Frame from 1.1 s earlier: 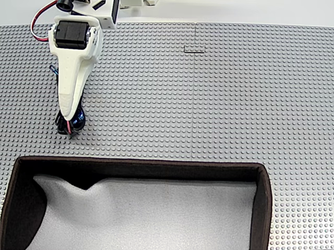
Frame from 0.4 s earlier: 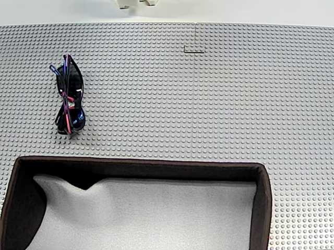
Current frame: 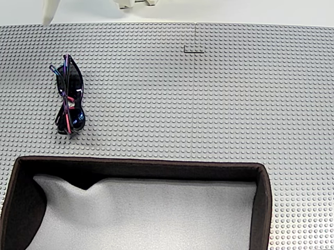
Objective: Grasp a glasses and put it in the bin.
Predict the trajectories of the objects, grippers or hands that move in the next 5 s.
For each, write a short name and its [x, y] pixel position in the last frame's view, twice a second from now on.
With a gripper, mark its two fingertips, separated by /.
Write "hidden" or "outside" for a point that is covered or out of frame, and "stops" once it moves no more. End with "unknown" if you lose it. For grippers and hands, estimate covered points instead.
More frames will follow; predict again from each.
black and pink sunglasses: [70, 96] [70, 96] [70, 99] [67, 88] [63, 76] [58, 73] [49, 96] [63, 142] [76, 145] [87, 135] [83, 109]
white robot gripper: [45, 24]/[48, 24] [57, 60]/[65, 58] [40, 87]/[68, 77] [47, 77]/[64, 71] [54, 66]/[60, 65] [53, 69]/[57, 69] [49, 92]/[51, 94] [73, 142]/[76, 142] [76, 154]/[79, 153] [71, 155]/[74, 153] [70, 122]/[73, 120]

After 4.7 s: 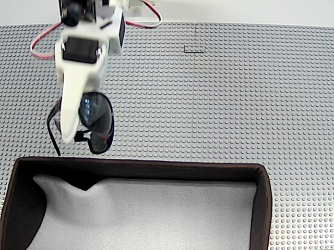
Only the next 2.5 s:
black and pink sunglasses: [85, 123] [81, 99] [113, 102] [117, 68] [111, 73] [127, 134]
white robot gripper: [66, 143]/[69, 140] [73, 108]/[76, 107] [103, 119]/[106, 119] [116, 45]/[118, 44] [115, 52]/[117, 51] [95, 85]/[98, 105]

